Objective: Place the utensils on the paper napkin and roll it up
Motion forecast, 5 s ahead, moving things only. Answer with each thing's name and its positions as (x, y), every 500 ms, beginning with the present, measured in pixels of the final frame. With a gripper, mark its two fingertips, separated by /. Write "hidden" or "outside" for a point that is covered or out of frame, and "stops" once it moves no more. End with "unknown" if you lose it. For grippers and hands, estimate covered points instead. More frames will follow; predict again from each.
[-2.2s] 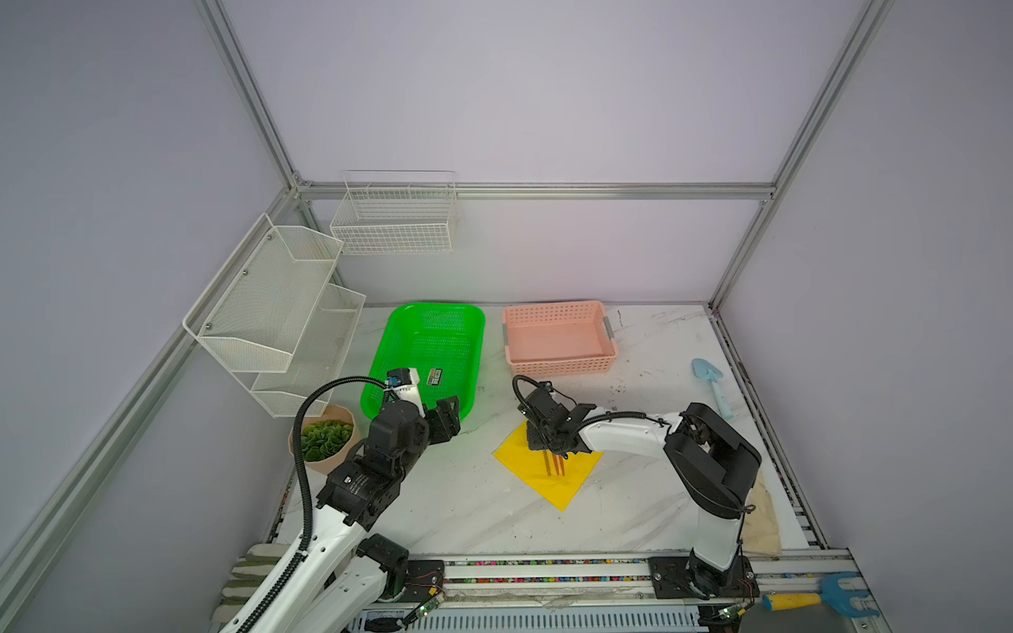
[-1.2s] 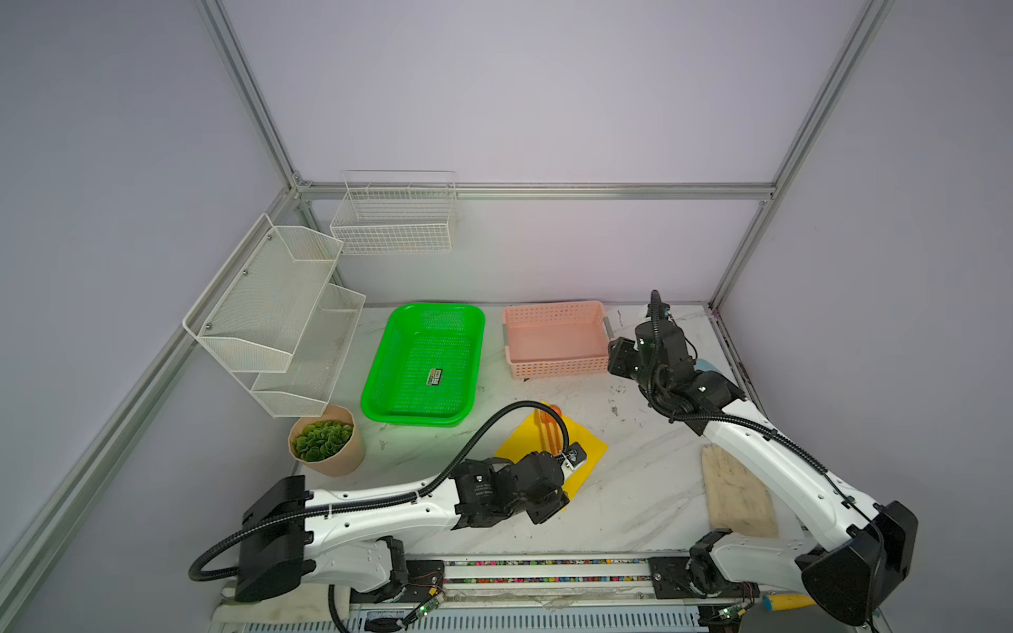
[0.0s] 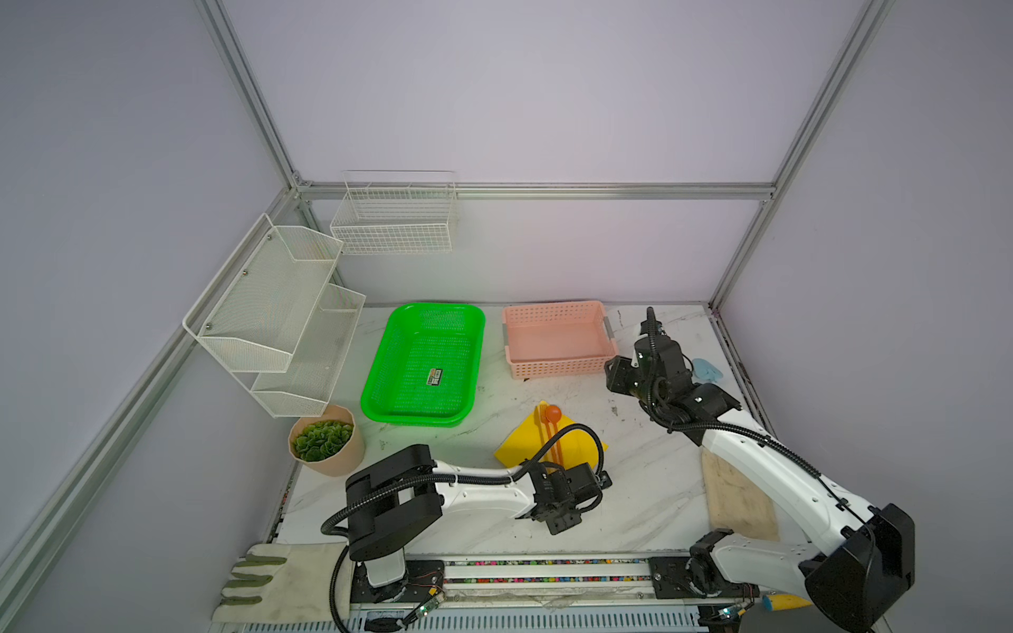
robot's left gripper: (562, 498)/(568, 513) (560, 499)/(565, 513) (561, 502)/(564, 511) (561, 504)/(561, 504) (552, 493)/(552, 494) (550, 473)/(551, 473) (555, 453)/(556, 454) (552, 448)/(553, 449) (551, 442)/(553, 445) (548, 433)/(555, 444) (546, 433)/(553, 443)
robot's right gripper: (607, 364)/(623, 367) (609, 363)/(625, 366) (612, 361)/(628, 365) (614, 361)/(630, 365) (616, 363)/(631, 367) (615, 366)/(630, 370) (615, 372)/(630, 376) (614, 385)/(629, 389) (610, 405)/(624, 410) (605, 416)/(619, 420) (591, 442)/(592, 442)

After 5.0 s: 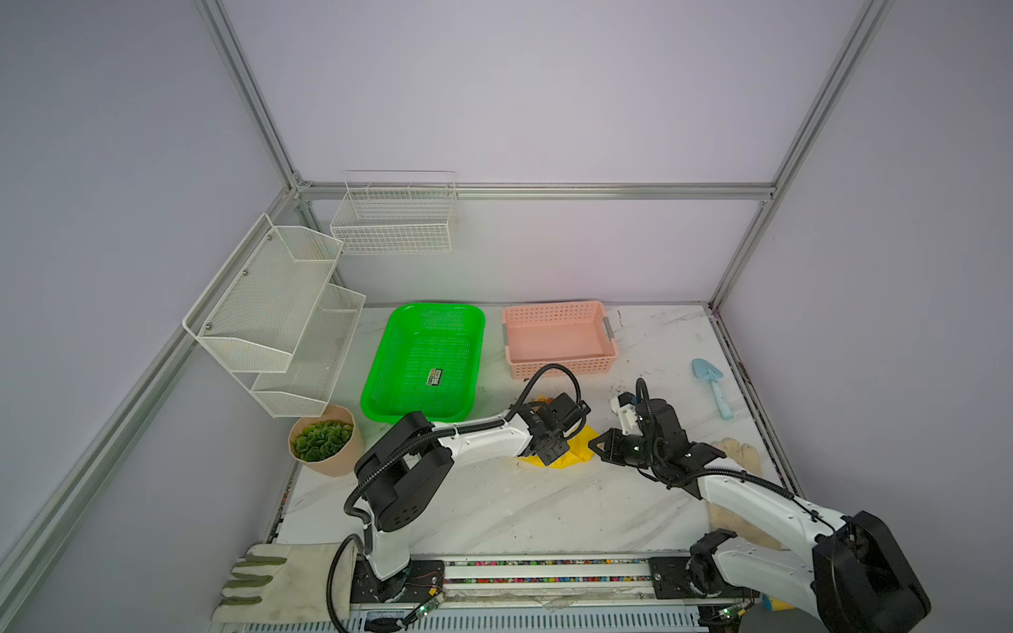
robot's left gripper: (546, 433)/(553, 443) (546, 431)/(553, 441) (546, 431)/(553, 441) (546, 420)/(559, 433) (553, 434)/(568, 444) (561, 440)/(575, 448) (555, 451)/(563, 455) (546, 454)/(554, 457) stops
robot's right gripper: (590, 444)/(591, 444) (575, 451)/(577, 452) (568, 457)/(569, 457) (568, 455)/(569, 455) (568, 454)/(569, 455) (568, 455)/(569, 455) (567, 453)/(569, 454) stops

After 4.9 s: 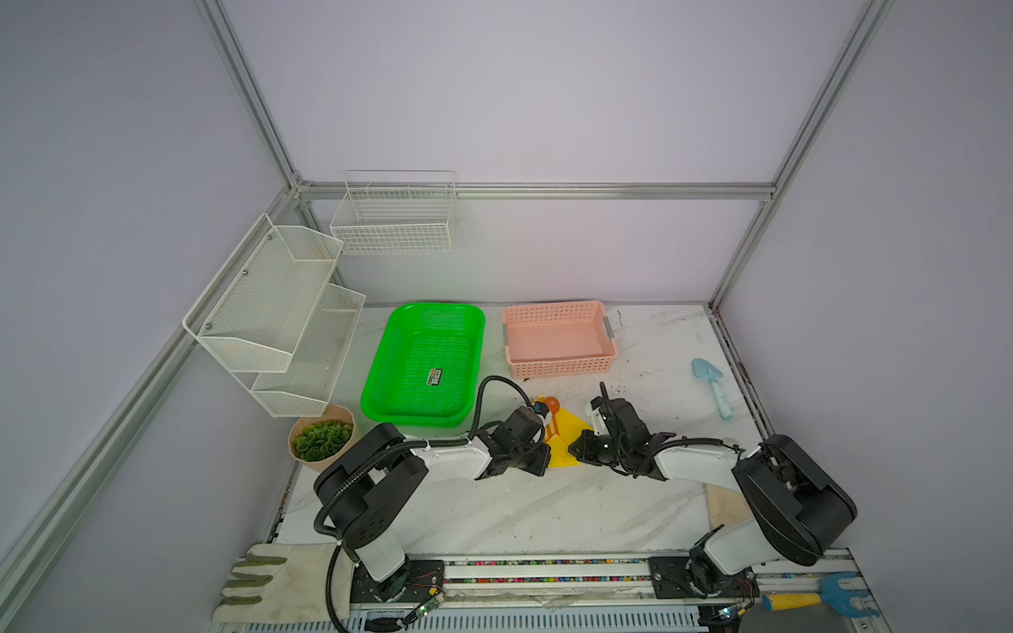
robot's left gripper: (543, 455)/(549, 458) (543, 455)/(549, 458) (541, 455)/(548, 457) (541, 455)/(548, 457) (540, 455)/(546, 458) (539, 455)/(546, 457) (539, 455)/(545, 457) (532, 457)/(539, 459) (537, 430)/(544, 432) (566, 448)/(572, 451) (554, 456)/(560, 458)
robot's right gripper: (568, 449)/(571, 450) (552, 456)/(554, 456) (550, 460)/(552, 461) (553, 459)/(555, 459) (556, 455)/(559, 455) (562, 463)/(564, 463) (568, 459)/(570, 459) stops

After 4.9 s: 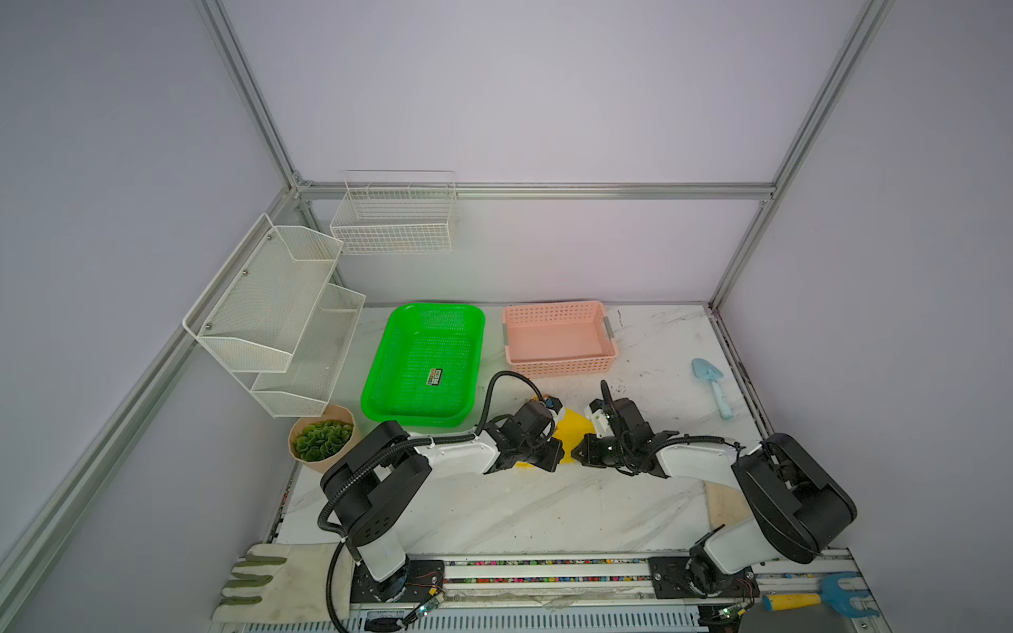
robot's left gripper: (558, 453)/(564, 455) (549, 458)/(554, 460) (550, 456)/(554, 458) (549, 457)/(554, 458) (548, 458)/(552, 459) (548, 458)/(552, 459) (545, 458)/(549, 459) (541, 458)/(547, 460) (533, 424)/(550, 427) (520, 426)/(546, 425) (522, 429)/(551, 423)
robot's right gripper: (572, 454)/(574, 454) (572, 454)/(574, 454) (570, 447)/(573, 448) (578, 448)/(581, 448) (584, 443)/(587, 444) (594, 436)/(599, 436) (565, 439)/(571, 440) (563, 447)/(568, 447) stops

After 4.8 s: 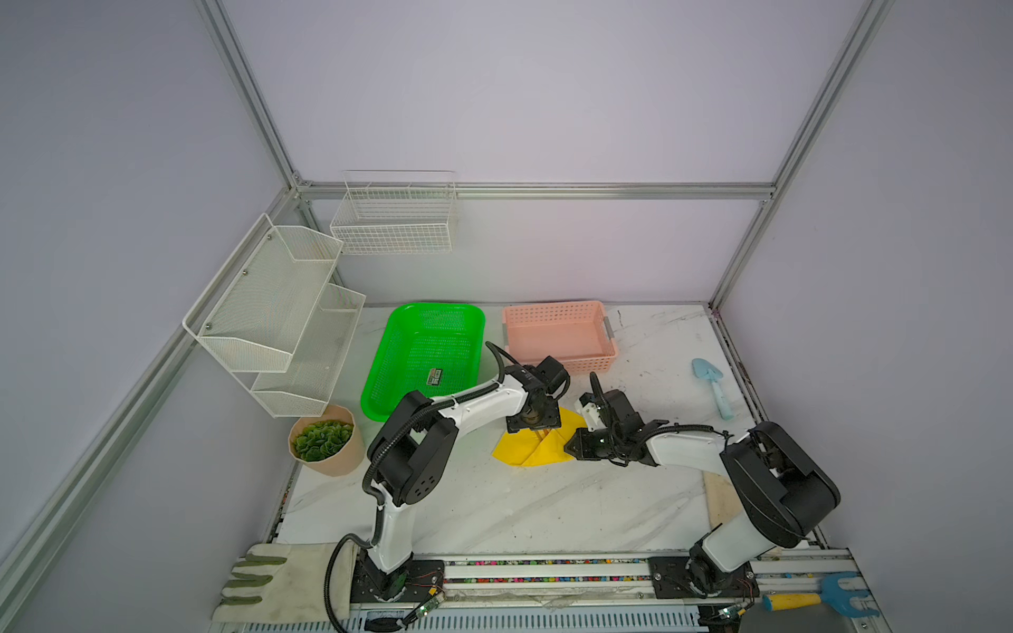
robot's left gripper: (521, 426)/(551, 422) (526, 429)/(551, 422) (533, 427)/(552, 422) (536, 426)/(550, 423) (538, 426)/(550, 423) (528, 418)/(549, 413) (485, 441)/(507, 433) (531, 433)/(548, 428) (552, 437)/(567, 434) stops
robot's right gripper: (564, 449)/(568, 449) (564, 449)/(568, 449) (563, 450)/(567, 450) (563, 451)/(567, 451) (563, 451)/(567, 451) (563, 451)/(567, 451) (564, 451)/(567, 451) (564, 450)/(568, 451) (564, 450)/(568, 450) (563, 446)/(568, 447) (587, 405)/(599, 409)

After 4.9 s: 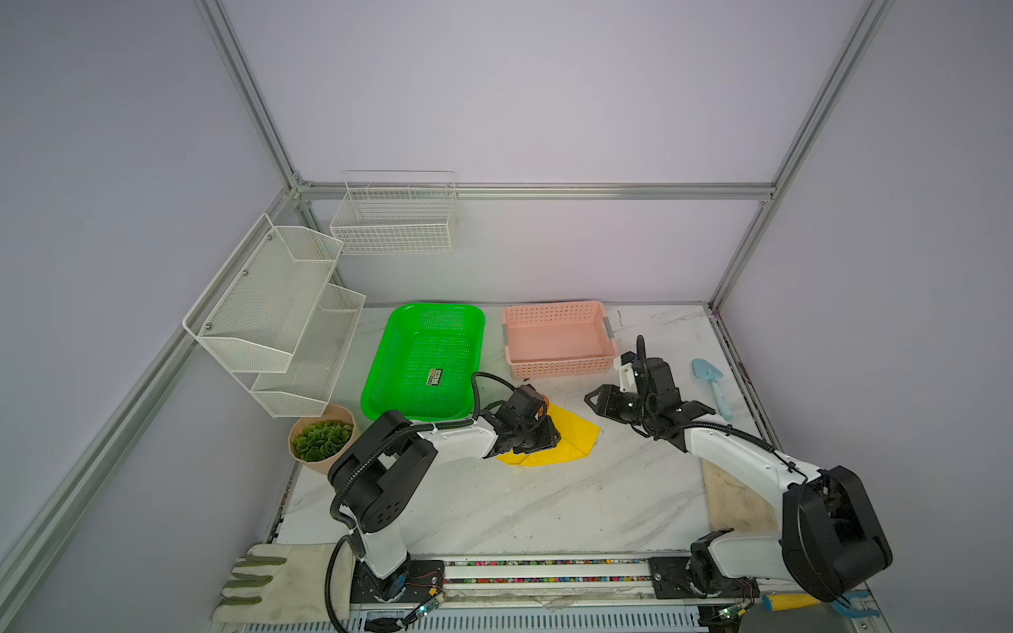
robot's right gripper: (585, 399)/(596, 403) (590, 426)/(604, 429) (583, 424)/(597, 428) (581, 428)/(588, 430) (566, 430)/(574, 433) (573, 417)/(600, 426) (577, 425)/(604, 432) (564, 433)/(586, 435) (555, 434)/(573, 435) (545, 442)/(560, 443) (541, 453)/(553, 457)

